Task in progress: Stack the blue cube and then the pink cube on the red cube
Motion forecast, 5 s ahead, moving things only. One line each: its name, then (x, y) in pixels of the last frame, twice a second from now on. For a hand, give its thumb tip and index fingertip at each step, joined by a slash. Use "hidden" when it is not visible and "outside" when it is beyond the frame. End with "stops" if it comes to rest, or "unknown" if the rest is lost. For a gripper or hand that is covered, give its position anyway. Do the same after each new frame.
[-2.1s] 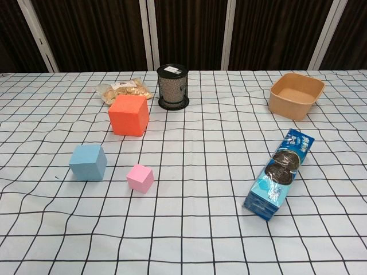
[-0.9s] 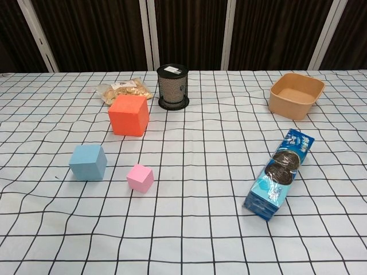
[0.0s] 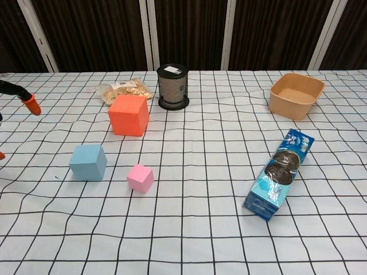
light blue cube: (88, 163) (88, 163) (88, 163) (88, 163) (88, 163) (89, 162) (91, 157) (93, 126) (109, 96) (115, 80) (111, 70)
silver robot hand with orange fingertips: (3, 157)/(38, 113) (49, 168)/(73, 128) (57, 168)/(79, 128) (65, 172)/(85, 137) (72, 172)/(88, 143) (76, 168)/(89, 143) (78, 161)/(90, 139) (80, 130)/(92, 108) (97, 99)/(108, 77) (103, 81)/(114, 61) (99, 70)/(111, 52)

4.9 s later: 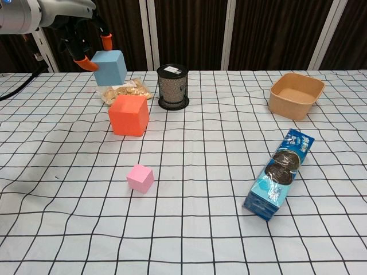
light blue cube: (109, 68) (120, 77) (117, 85) (117, 86) (122, 91) (122, 90) (126, 91) (126, 90) (123, 92) (123, 95) (122, 95)
silver robot hand with orange fingertips: (96, 68)/(108, 50) (108, 78)/(121, 60) (105, 85)/(119, 68) (106, 86)/(118, 70) (111, 91)/(122, 75) (112, 90)/(123, 74) (115, 91)/(127, 75) (115, 89)/(128, 73) (112, 92)/(124, 76) (111, 94)/(124, 78) (111, 95)/(124, 79)

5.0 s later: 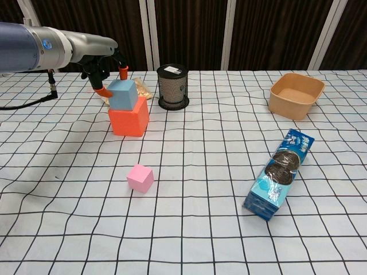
silver robot hand with orange fingertips: (111, 95)/(124, 79) (111, 95)/(130, 72) (104, 78)/(124, 56) (80, 92)/(109, 68) (86, 141)/(113, 115) (118, 154)/(140, 134) (131, 170)/(154, 150) (130, 175)/(150, 156) (128, 178)/(148, 161) (129, 181)/(149, 165) (130, 181)/(149, 166)

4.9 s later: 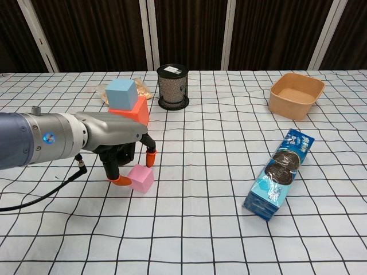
small pink cube: (140, 178) (140, 178) (140, 178) (140, 178) (140, 178) (140, 178) (140, 178) (139, 178) (135, 158) (136, 115) (132, 74)
silver robot hand with orange fingertips: (130, 182)/(149, 166) (131, 178)/(146, 165) (129, 177)/(147, 164) (128, 180)/(150, 163) (127, 182)/(149, 165) (128, 182)/(149, 166) (130, 181)/(147, 167) (129, 180)/(144, 166) (126, 160)/(140, 146) (126, 117)/(139, 101) (123, 76)/(134, 61)

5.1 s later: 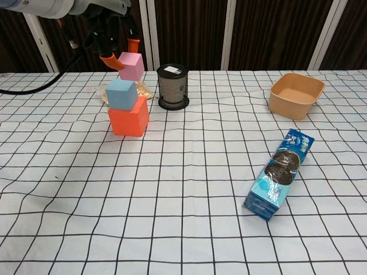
small pink cube: (131, 66) (119, 58) (110, 60) (113, 66) (114, 71) (115, 74) stops
silver robot hand with orange fingertips: (122, 68)/(132, 53) (111, 59)/(119, 45) (102, 61)/(110, 48) (105, 67)/(113, 54) (107, 71)/(114, 59) (108, 75)/(114, 63) (107, 76)/(113, 64) (109, 77)/(115, 65) (108, 77)/(114, 66) (110, 74)/(117, 65) (106, 69)/(117, 58)

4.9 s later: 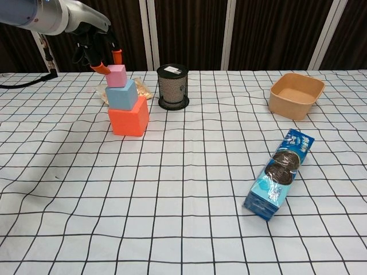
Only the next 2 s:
silver robot hand with orange fingertips: (110, 72)/(118, 64) (93, 54)/(111, 37) (65, 37)/(95, 6) outside outside

